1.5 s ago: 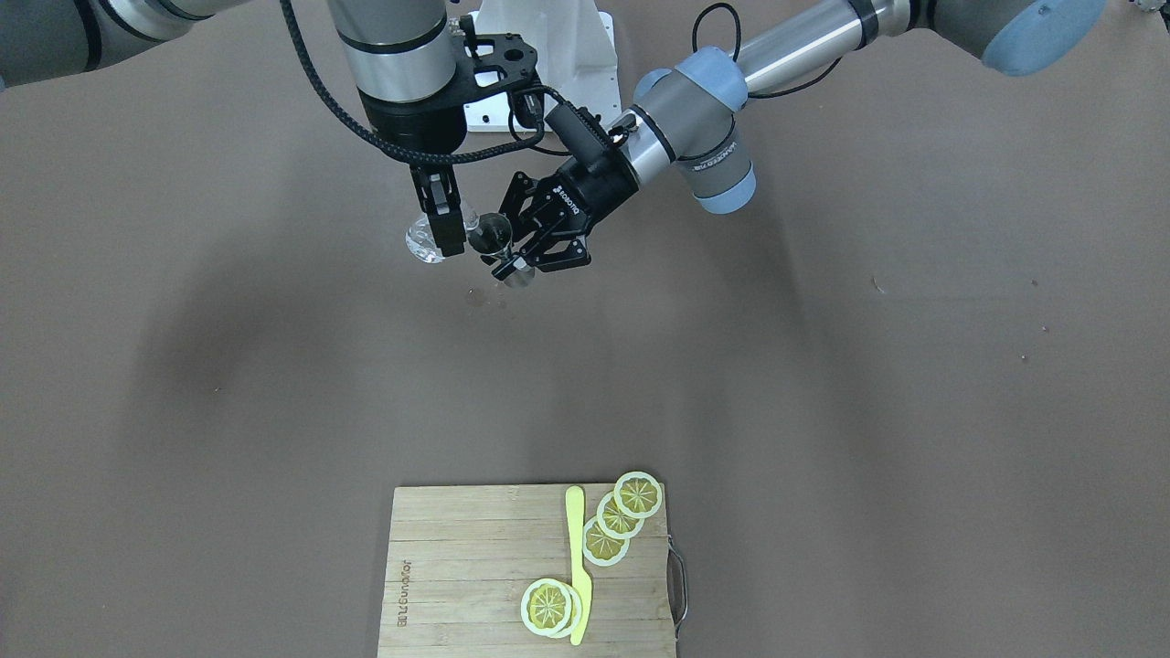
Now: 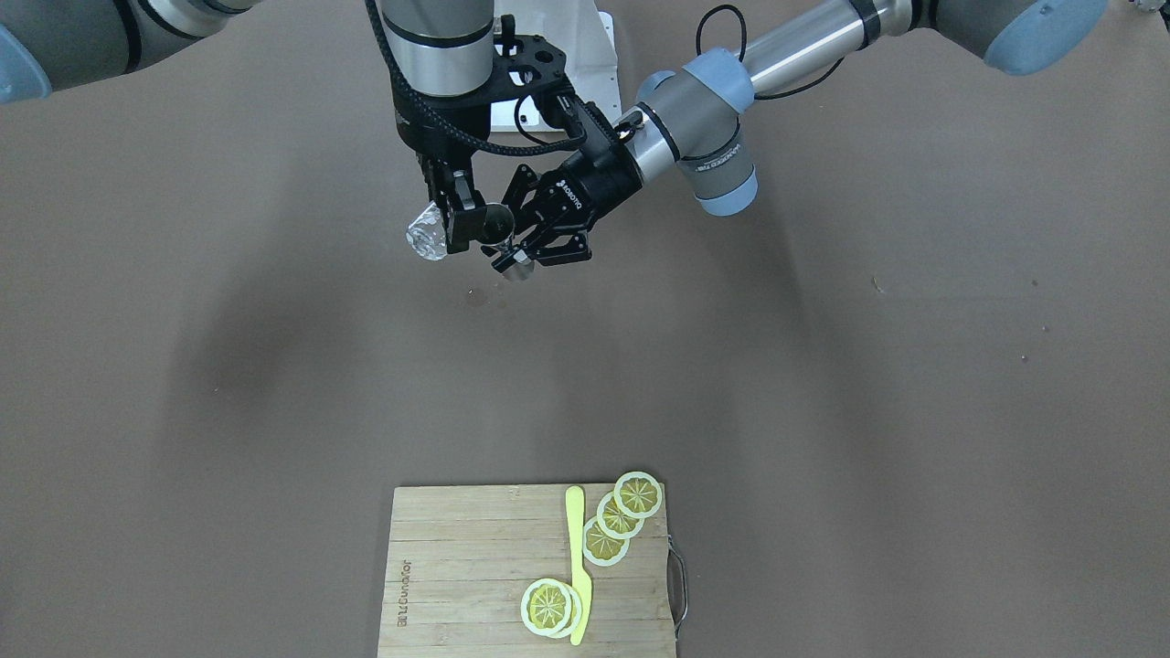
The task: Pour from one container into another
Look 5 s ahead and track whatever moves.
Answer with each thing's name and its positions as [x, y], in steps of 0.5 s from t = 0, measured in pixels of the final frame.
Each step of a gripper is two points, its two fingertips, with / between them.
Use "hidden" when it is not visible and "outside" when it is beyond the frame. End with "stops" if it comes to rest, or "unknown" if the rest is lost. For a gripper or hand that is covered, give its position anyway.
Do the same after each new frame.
small clear glass cup: [442, 227] [441, 226] [440, 225] [441, 224] [449, 223] [459, 225] [465, 228] stops
robot's right gripper: [441, 214]/[456, 249] [437, 215]/[454, 250] [434, 215]/[452, 250] [438, 212]/[457, 247] [448, 211]/[467, 245] [461, 214]/[481, 249] [463, 217]/[483, 252] stops

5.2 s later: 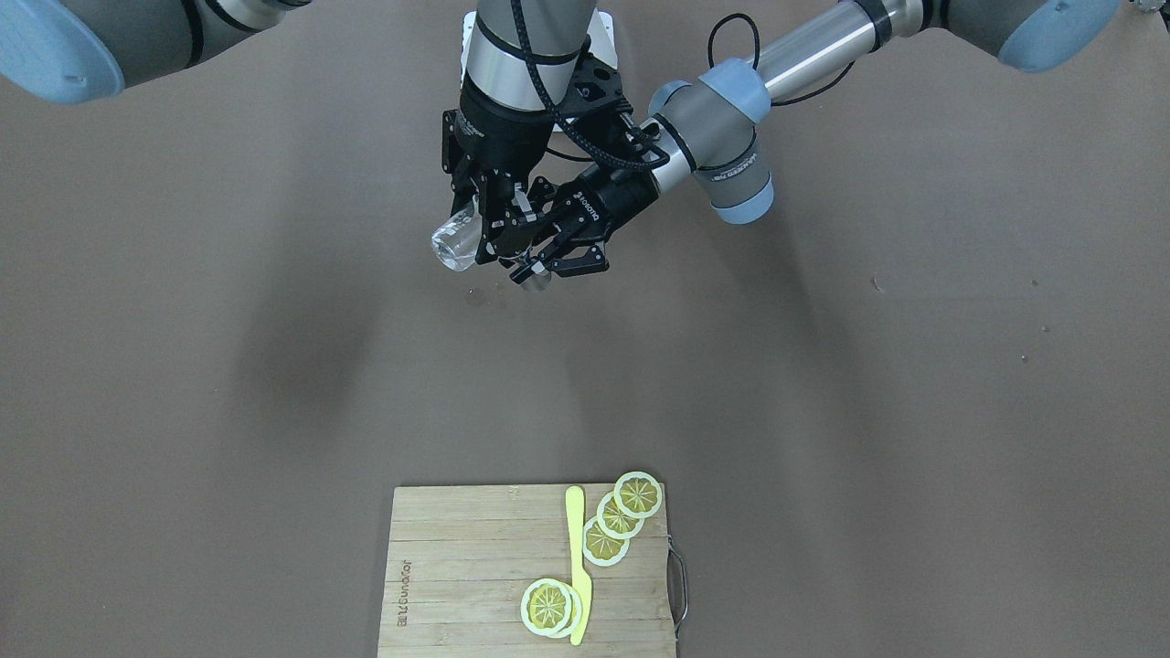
small clear glass cup: [464, 236] [465, 236] [467, 234] [471, 229] [462, 226] [433, 224] [377, 232] [292, 250] [207, 268] [141, 290] [97, 318]
steel jigger: [521, 256] [521, 256] [521, 256] [521, 255] [523, 256] [526, 262] [554, 266] [607, 269] [660, 271] [715, 261] [773, 236]
robot's left gripper: [512, 280]/[503, 268] [512, 281]/[503, 268] [512, 281]/[503, 268] [510, 280]/[502, 267] [511, 282]/[503, 269] [514, 286]/[505, 274] [530, 296]/[521, 284] [565, 308]/[554, 296] [649, 307]/[635, 298] [712, 299]/[695, 292] [796, 251]/[778, 247]
robot's right gripper: [460, 224]/[483, 260] [460, 225]/[483, 261] [462, 224]/[485, 259] [467, 219]/[490, 254] [474, 209]/[497, 244] [451, 204]/[473, 240] [392, 213]/[410, 251] [301, 236]/[310, 276] [219, 252]/[222, 294] [139, 279]/[135, 321] [93, 306]/[86, 351]

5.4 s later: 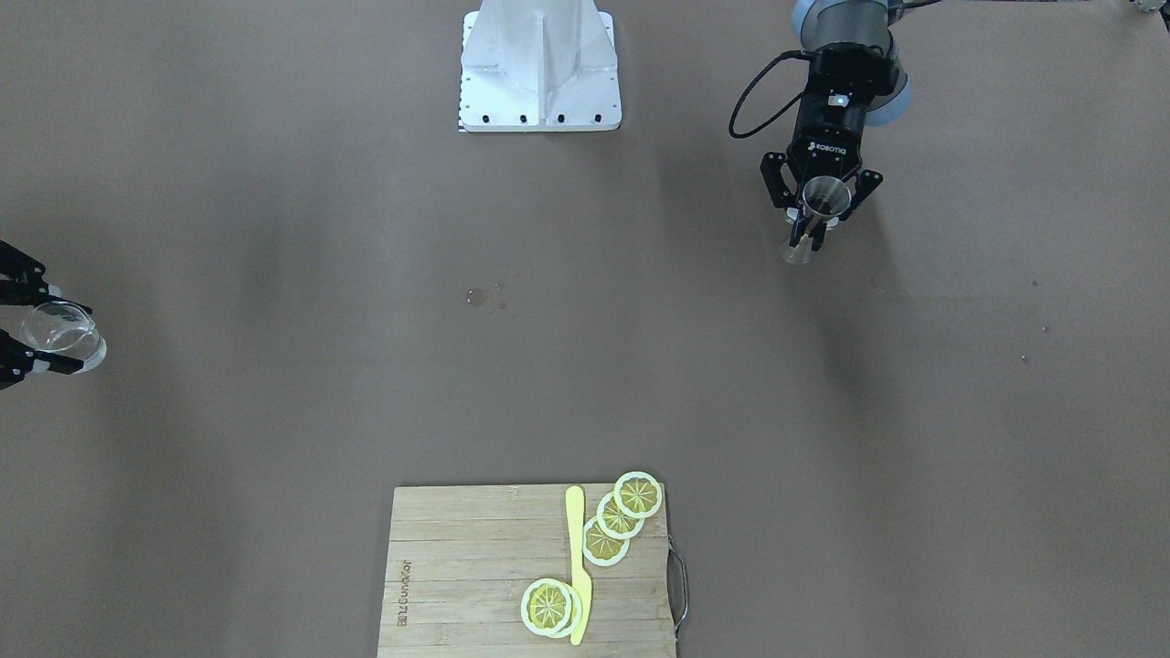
small clear glass cup: [64, 338] [64, 353] [56, 366] [47, 378] [36, 379] [23, 363] [17, 350] [38, 346] [68, 345] [121, 349] [142, 354]
steel jigger: [815, 218] [844, 221] [858, 234] [870, 248] [861, 258] [822, 264] [789, 270] [777, 277] [767, 283] stops
robot's left gripper: [818, 248]/[801, 245] [843, 249]/[827, 246] [866, 261]/[851, 258] [876, 275]/[862, 274] [859, 278]/[844, 277] [816, 287]/[801, 285] [791, 289]/[776, 286] [774, 293]/[759, 290] [771, 301]/[756, 299] stops
robot's right gripper: [91, 318]/[84, 363] [89, 332]/[85, 378] [83, 352]/[79, 395] [76, 364]/[72, 406] [65, 360]/[58, 402] [50, 327]/[39, 366] [44, 339]/[23, 378] [76, 337]/[49, 377] [104, 338]/[74, 377] [156, 343]/[125, 380] [189, 347]/[160, 381]

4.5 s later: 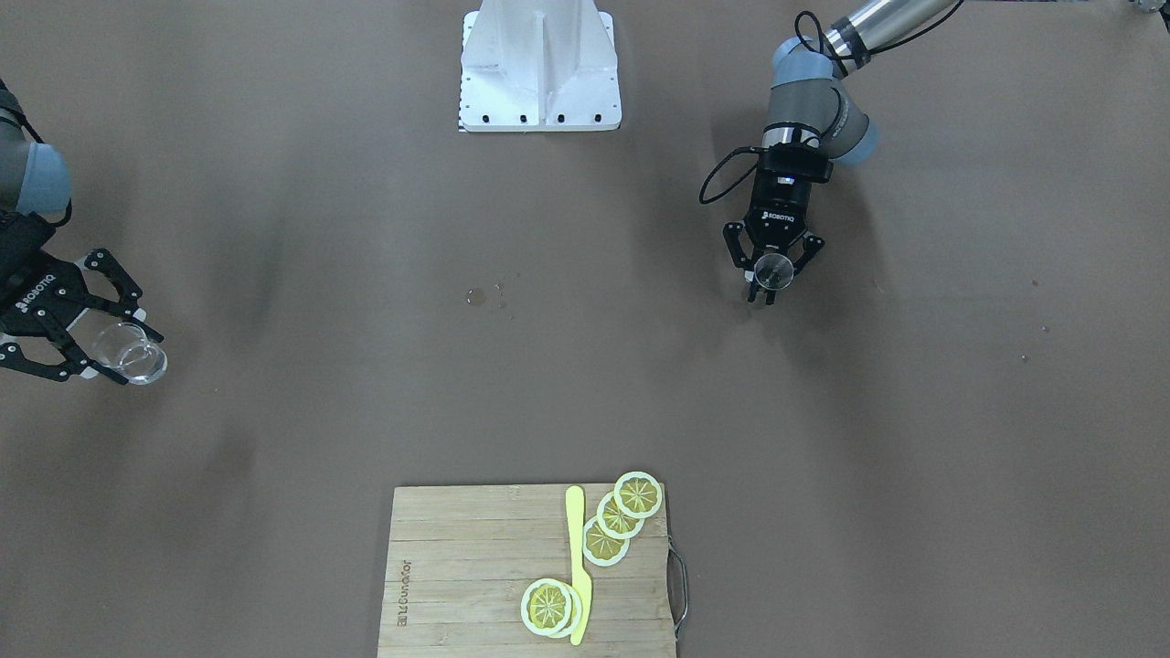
small clear glass cup: [126, 349] [143, 355] [159, 360] [165, 365] [171, 368] stops
robot's left gripper: [769, 305]/[754, 303] [764, 307]/[749, 304] [766, 307]/[752, 305] [764, 310]/[750, 308] [764, 310]/[749, 308] [764, 311]/[749, 309] [764, 312]/[749, 309] [765, 312]/[746, 309] [769, 310]/[739, 305] [788, 302]/[724, 291] [776, 287]/[713, 273]
robot's right gripper: [161, 343]/[130, 380] [189, 347]/[160, 381] [187, 353]/[159, 385] [189, 356]/[161, 388] [196, 361]/[169, 391] [199, 361]/[173, 392] [201, 361]/[174, 391] [202, 361]/[176, 391] [206, 346]/[161, 397] [207, 341]/[159, 395] [193, 334]/[140, 391]

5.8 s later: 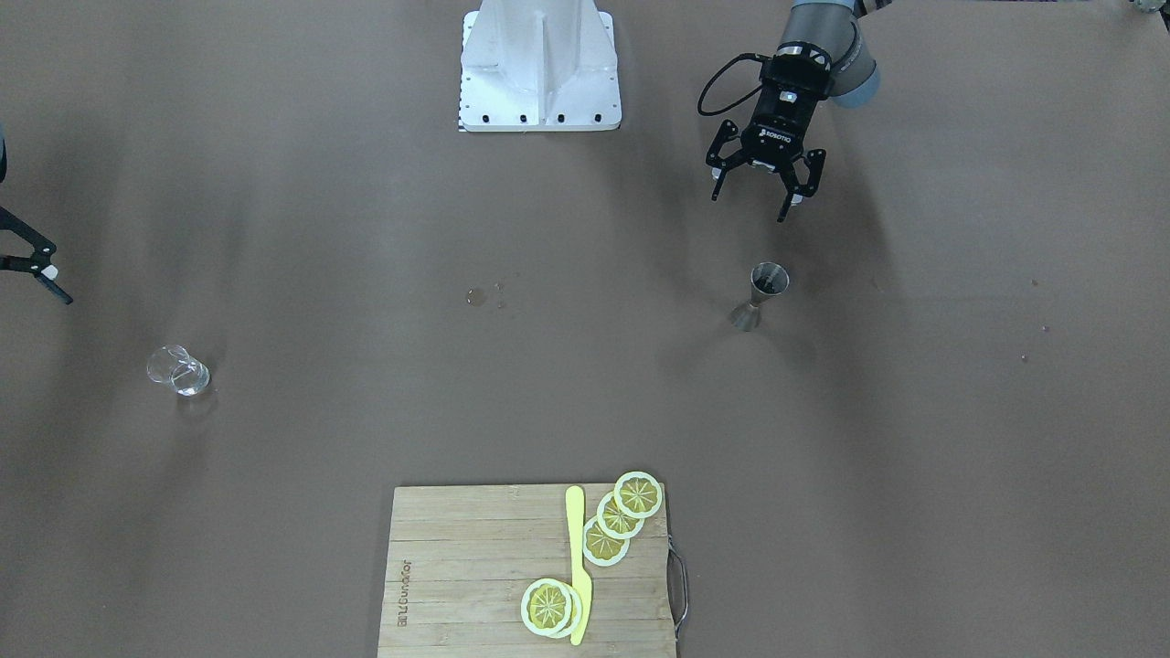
robot's left gripper: [778, 222]/[716, 202] [774, 191]/[711, 165] [783, 197]/[717, 165] [817, 249]/[747, 214] [869, 271]/[797, 241] [925, 290]/[853, 263] [995, 267]/[926, 250] [1063, 272]/[994, 267] outside/[1114, 268] outside outside
robot's right gripper: [67, 306]/outside outside outside outside outside outside outside outside outside stops

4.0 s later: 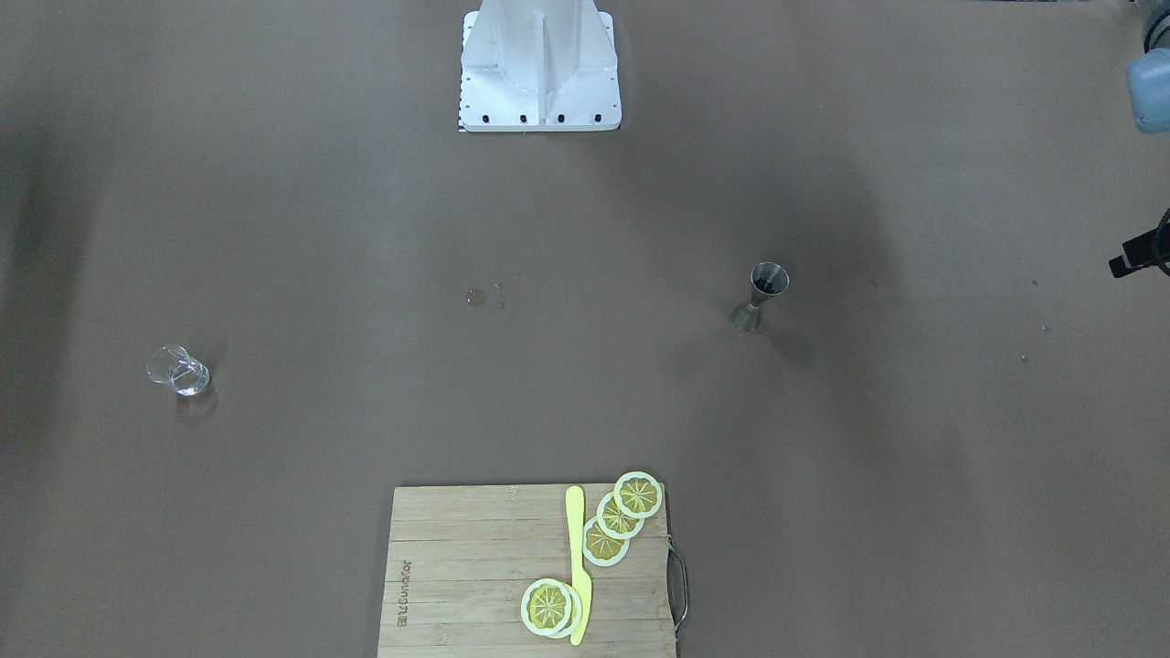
robot's left gripper: outside/[1114, 268] outside outside outside outside outside outside stops

